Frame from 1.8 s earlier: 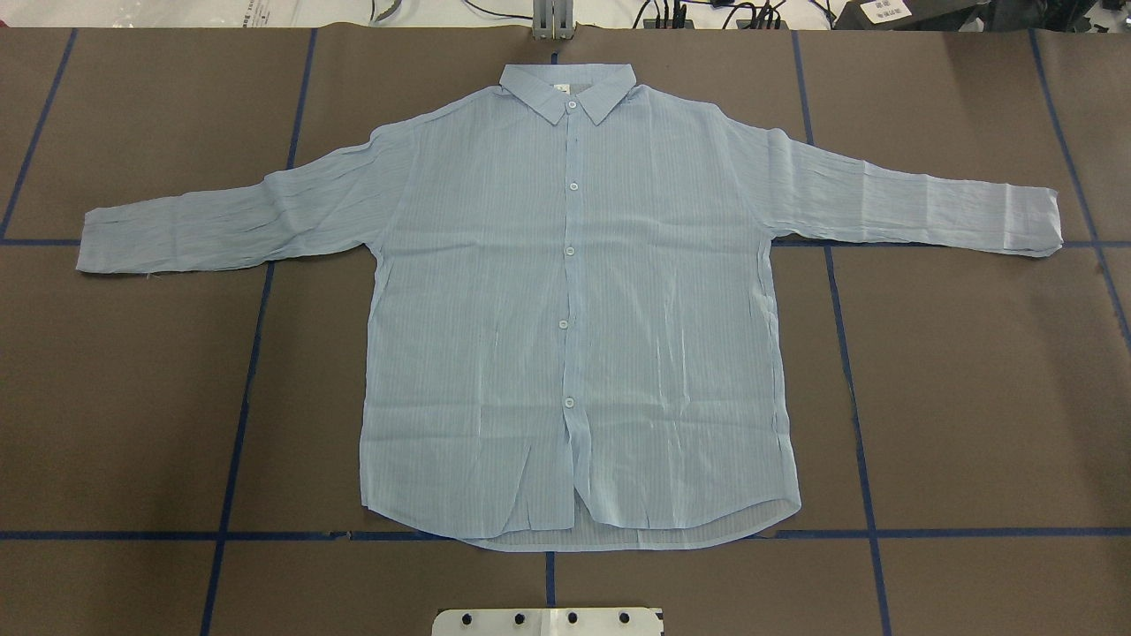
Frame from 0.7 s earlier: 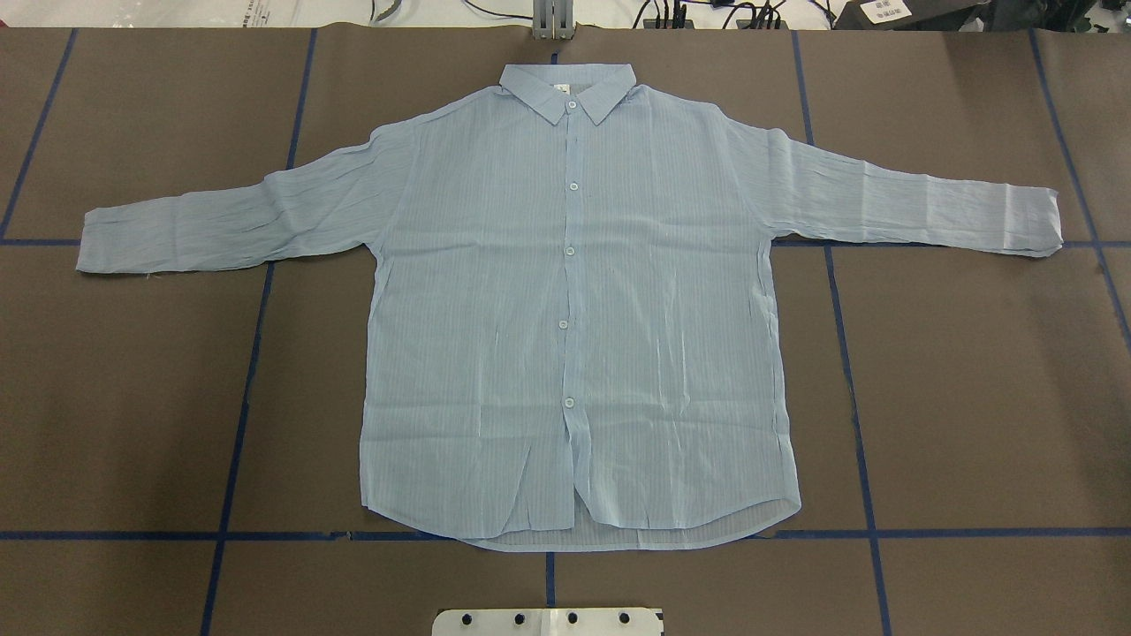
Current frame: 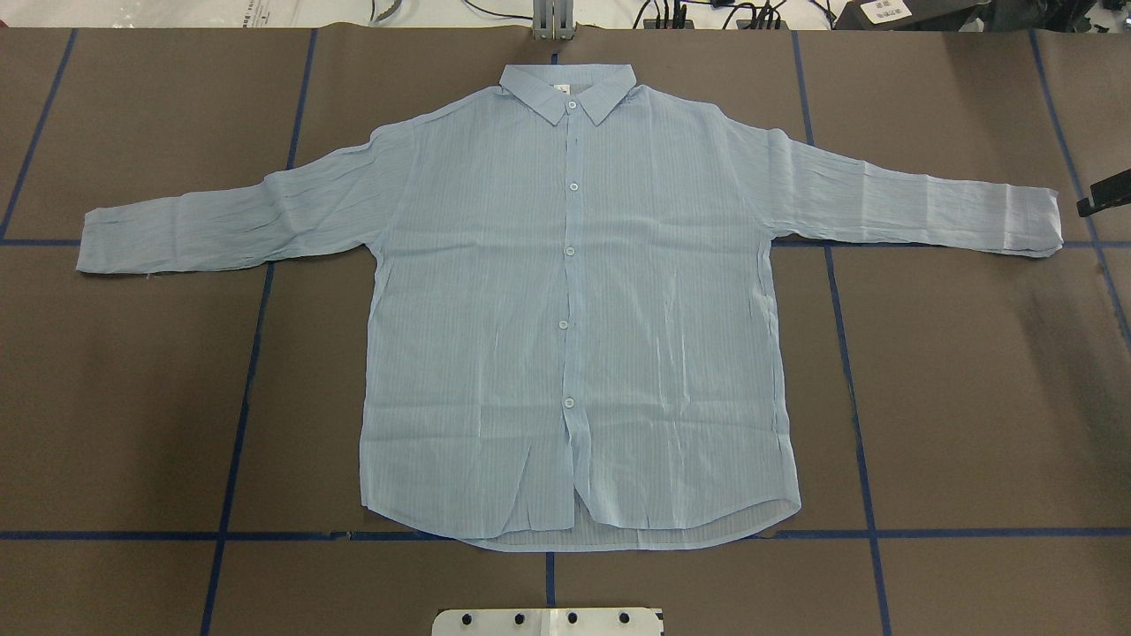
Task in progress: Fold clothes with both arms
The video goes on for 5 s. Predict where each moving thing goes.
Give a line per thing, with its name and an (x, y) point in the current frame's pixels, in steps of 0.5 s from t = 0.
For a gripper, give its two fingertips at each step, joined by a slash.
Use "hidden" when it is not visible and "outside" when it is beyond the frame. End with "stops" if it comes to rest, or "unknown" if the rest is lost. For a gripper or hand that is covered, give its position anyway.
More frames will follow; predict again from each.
light blue shirt: (574, 300) (574, 300) (574, 300) (574, 300) (574, 300) (574, 300) (573, 300) (564, 302) (549, 305) (540, 308) (539, 309)
robot's right gripper: (1085, 210)/outside (1050, 232)/(1107, 227) (1036, 230)/(1091, 226) (1034, 230)/(1081, 227) (1037, 237)/(1068, 235) (1044, 232)/(1048, 232) (1026, 189)/(1027, 189) (939, 108)/(939, 108) (761, 54)/(761, 54) (553, 67)/(554, 67) (486, 156)/(487, 156)

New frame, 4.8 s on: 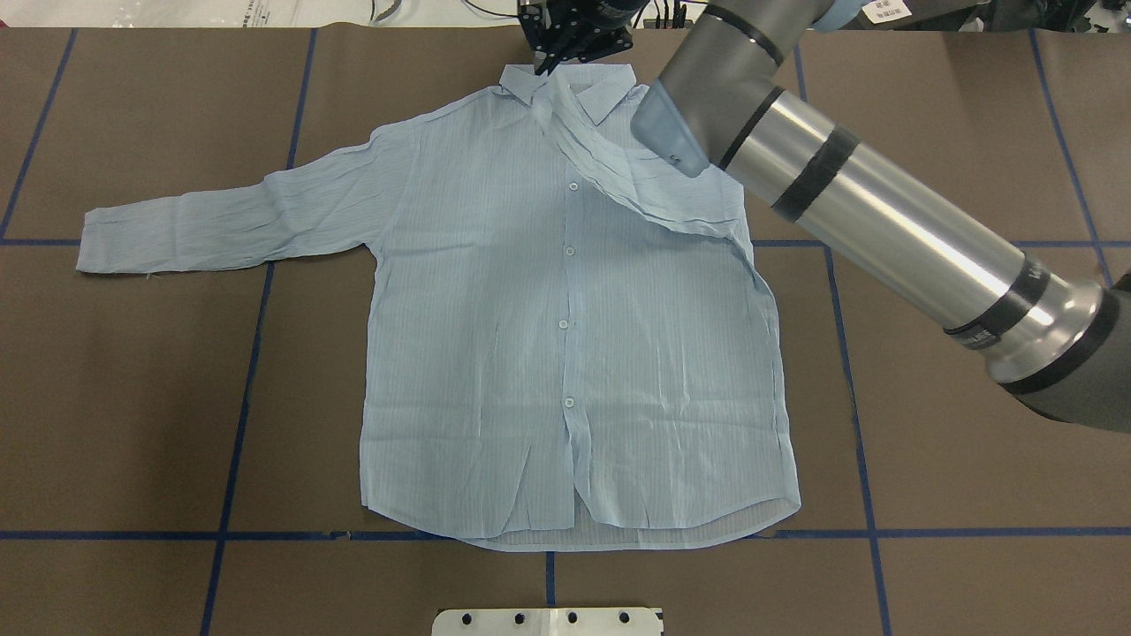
robot's left gripper: outside outside outside outside/(23, 187) (14, 224)/(74, 218) (50, 230)/(100, 225) (68, 237)/(112, 234) (65, 241)/(107, 238) (63, 245)/(103, 242) (68, 246)/(105, 244) (75, 250)/(109, 248)
robot's right gripper: (498, 116)/(499, 116) (458, 188)/(476, 188) (413, 180)/(479, 181) (481, 156)/(552, 158) (670, 145)/(743, 136) (786, 137)/(859, 125) (813, 135)/(885, 124) stops

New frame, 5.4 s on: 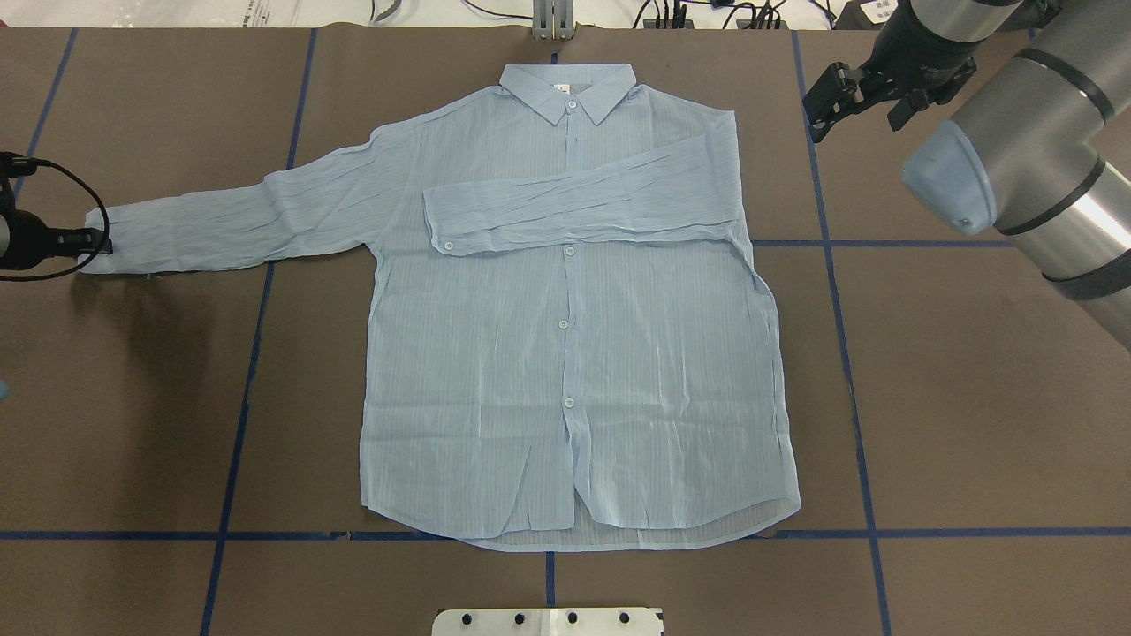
light blue shirt: (537, 309) (537, 309) (539, 309) (551, 311) (561, 314) (568, 316) (575, 319) stops
robot's left gripper: (77, 251)/(108, 249) (96, 244)/(102, 244) (119, 225)/(120, 224) (223, 161)/(224, 160) (385, 95)/(386, 94) (505, 37)/(506, 36) (572, 117)/(572, 116) (684, 229)/(685, 228) (683, 269)/(725, 236) (606, 274)/(665, 239) (462, 304)/(530, 286)
robot's right gripper: (816, 138)/(889, 126) (819, 140)/(891, 129) (825, 141)/(898, 130) (876, 149)/(947, 134) (980, 179)/(1046, 161) (1016, 200)/(1078, 182) (1018, 202)/(1081, 185) (1025, 209)/(1088, 192) (1023, 211)/(1085, 196) (994, 208)/(1057, 199) (886, 247)/(949, 247)

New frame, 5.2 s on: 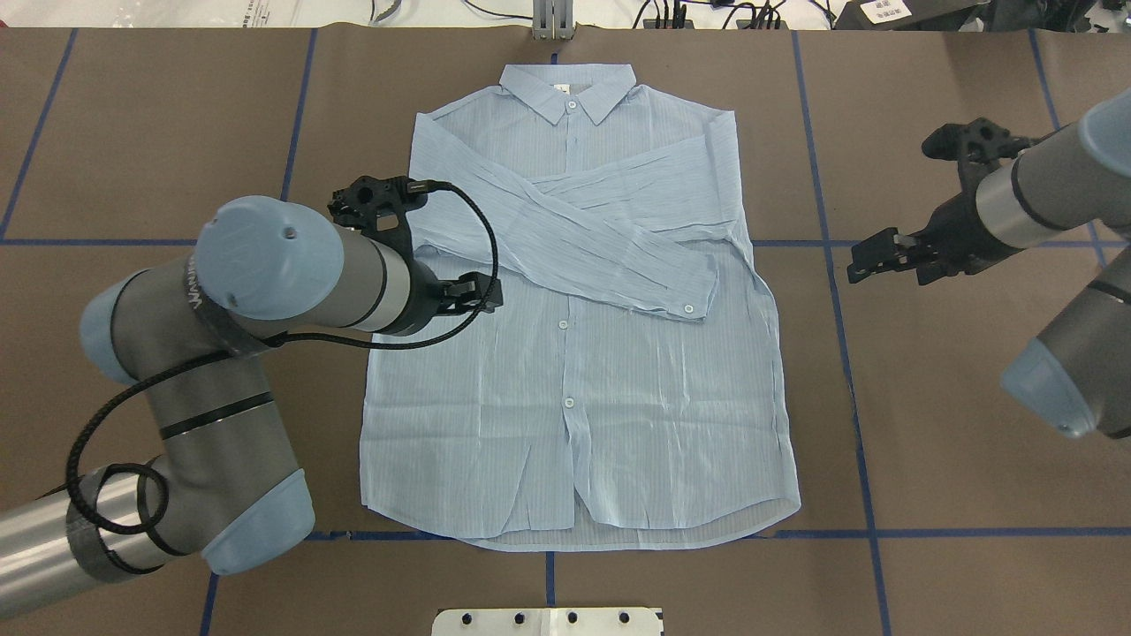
robot's left gripper: (410, 319)/(480, 307) (371, 332)/(442, 323) (373, 332)/(444, 324) (373, 333)/(444, 325) (372, 334)/(443, 327) (374, 334)/(441, 327) (365, 351)/(428, 344) (345, 429)/(405, 425) (342, 454)/(389, 452) (344, 473)/(387, 472) (350, 482)/(387, 481)
robot's right gripper: (843, 284)/(907, 286) (775, 406)/(842, 408) (767, 463)/(833, 461) (766, 488)/(820, 485) (776, 498)/(809, 496) (790, 496)/(791, 496) (781, 491)/(781, 491) (777, 489)/(778, 489) (777, 486)/(777, 486) stops

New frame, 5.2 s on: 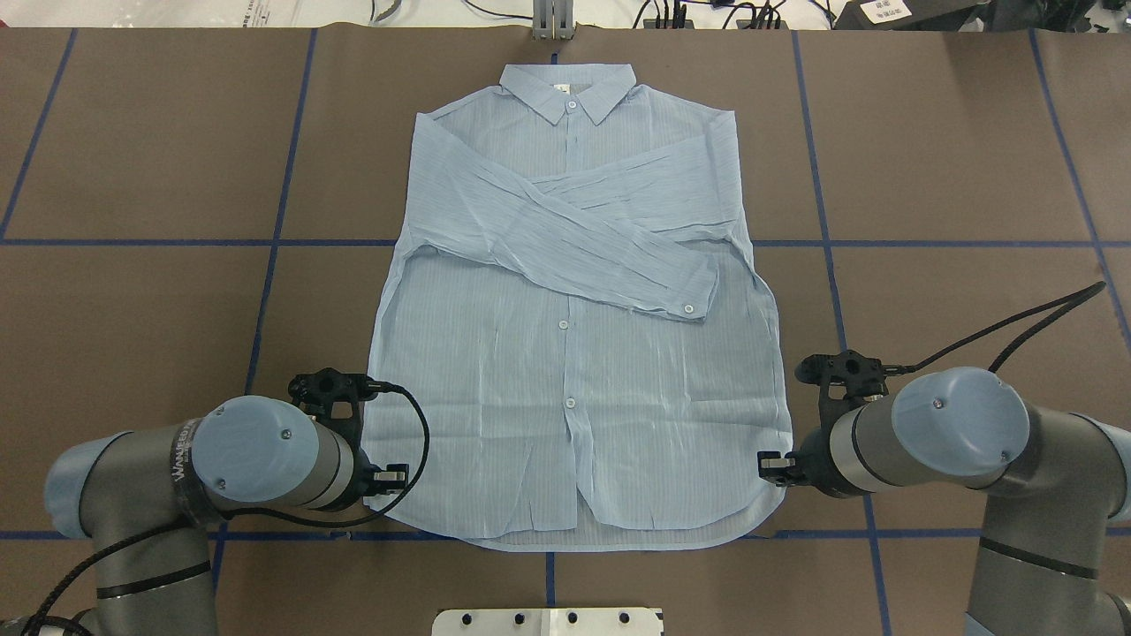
light blue shirt: (576, 323) (576, 323) (576, 322) (576, 320) (575, 312) (574, 301) (574, 290) (572, 279) (572, 252) (579, 222) (578, 210)
robot's left gripper: (352, 485)/(388, 484) (357, 492)/(387, 492) (370, 492)/(380, 492) (382, 485)/(383, 485) (381, 447)/(381, 447) (373, 438)/(374, 438) (367, 436)/(368, 436) (369, 425)/(369, 425) (367, 353)/(367, 353) (351, 276)/(352, 276) (375, 200)/(375, 200)
robot's right gripper: (779, 477)/(779, 478) (781, 475)/(781, 475) (782, 472)/(782, 472) (784, 457)/(784, 457) (790, 419)/(790, 419) (801, 391)/(801, 391) (811, 382)/(811, 382) (809, 367)/(809, 367) (779, 291)/(779, 291) (800, 197)/(800, 197) (784, 139)/(785, 139)

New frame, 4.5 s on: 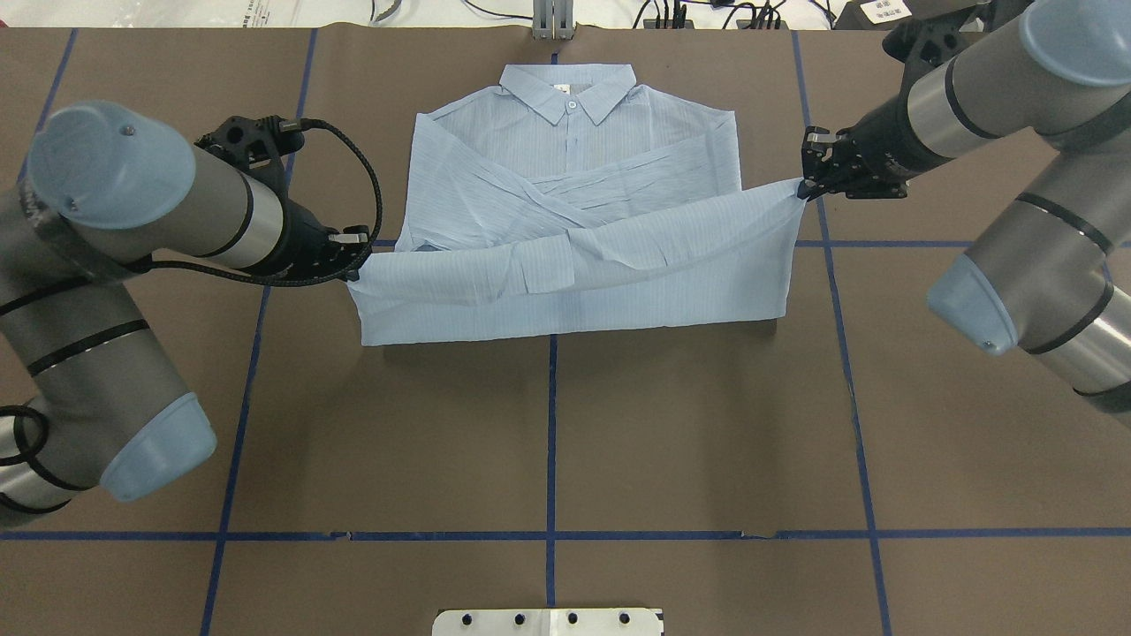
light blue shirt: (580, 221) (578, 210) (570, 195) stops
robot's left gripper: (352, 273)/(353, 273) (375, 197)/(376, 197) (367, 134)/(367, 133) (384, 116)/(385, 116) (390, 115)/(391, 114) (390, 119)/(393, 118) (370, 126)/(419, 110) stops
robot's right gripper: (800, 194)/(800, 194) (784, 138)/(784, 138) (766, 114)/(766, 114) (757, 99)/(757, 99) (750, 99)/(750, 99) (742, 109)/(745, 110) (715, 121)/(762, 132) (731, 180)/(789, 192) (737, 239)/(793, 248) (744, 258)/(781, 263) (762, 262)/(762, 262)

